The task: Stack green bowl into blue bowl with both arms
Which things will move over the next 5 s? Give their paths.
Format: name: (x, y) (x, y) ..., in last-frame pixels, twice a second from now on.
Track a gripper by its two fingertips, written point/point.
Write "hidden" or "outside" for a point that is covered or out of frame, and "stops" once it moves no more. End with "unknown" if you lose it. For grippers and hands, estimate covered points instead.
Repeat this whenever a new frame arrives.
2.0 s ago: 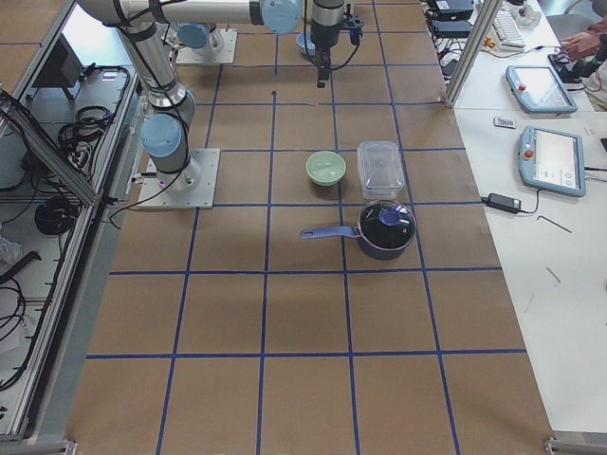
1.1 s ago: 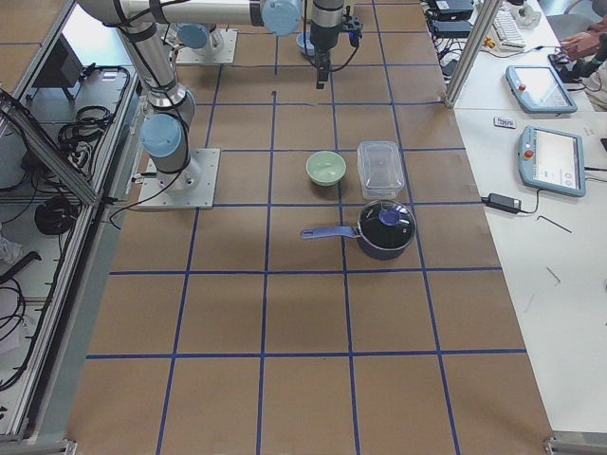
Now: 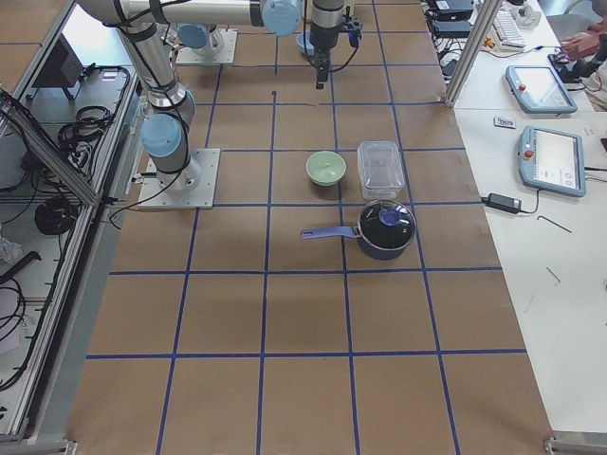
robot's left gripper: outside outside outside (323, 10)/(323, 22) (316, 37)/(315, 49) (309, 45)/(308, 55) (308, 52)/(308, 53) (314, 54)/(314, 55) (317, 67)/(317, 68) (313, 91)/(313, 92) (316, 102)/(316, 103)
robot's right gripper: (318, 69)/(320, 88) (318, 69)/(320, 89) (318, 69)/(320, 88) (318, 70)/(320, 90) (318, 70)/(320, 90) (318, 72)/(319, 91) (317, 75)/(318, 95) (321, 98)/(320, 118) (323, 123)/(322, 142) (324, 135)/(323, 154) (329, 140)/(329, 159)

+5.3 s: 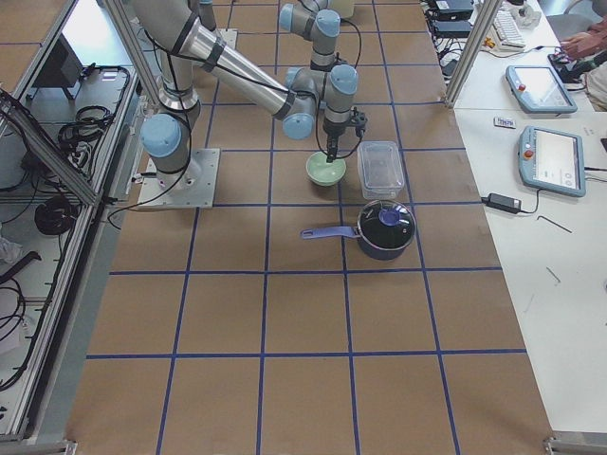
green bowl: (325, 168) (329, 171) (332, 174) (336, 173) (342, 157) (349, 132) (339, 108) (328, 88) (326, 86) (324, 86) (322, 89)
robot's left gripper: (316, 101)/(316, 104) (329, 73)/(328, 86) (335, 19)/(336, 32) outside/(323, 7) outside outside stops
robot's right gripper: (330, 142)/(330, 162) (332, 146)/(332, 165) (332, 157)/(332, 164) (335, 159)/(335, 160) (342, 151)/(342, 152) (348, 120)/(348, 121) (341, 90)/(341, 91) (327, 77)/(327, 78) stops

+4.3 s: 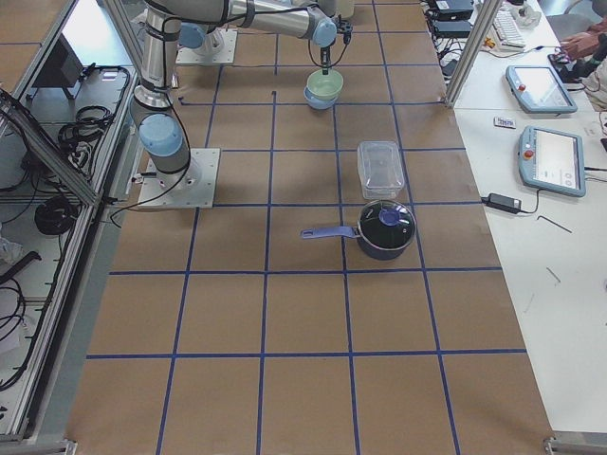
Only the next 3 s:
robot's right gripper: (325, 75)/(325, 75) (324, 74)/(324, 75) (331, 66)/(330, 75) (348, 73)/(345, 87) (345, 83)/(342, 100) (329, 83)/(327, 101) (319, 73)/(317, 91)

